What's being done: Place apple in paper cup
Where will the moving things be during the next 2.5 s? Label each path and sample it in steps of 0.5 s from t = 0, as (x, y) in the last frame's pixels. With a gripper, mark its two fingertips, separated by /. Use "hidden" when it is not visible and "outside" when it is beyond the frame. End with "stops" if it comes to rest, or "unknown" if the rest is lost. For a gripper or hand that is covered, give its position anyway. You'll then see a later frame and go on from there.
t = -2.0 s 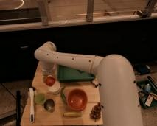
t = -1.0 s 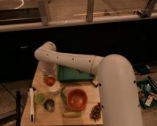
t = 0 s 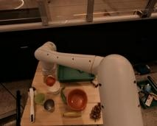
red apple: (51, 81) (51, 81) (52, 84) (53, 87) (52, 90) (54, 89)
white paper cup: (54, 88) (54, 88) (54, 88) (53, 88) (52, 91) (54, 89)
robot's right gripper: (55, 81)/(45, 84) (55, 81)/(45, 84) (58, 79)/(41, 84) stops

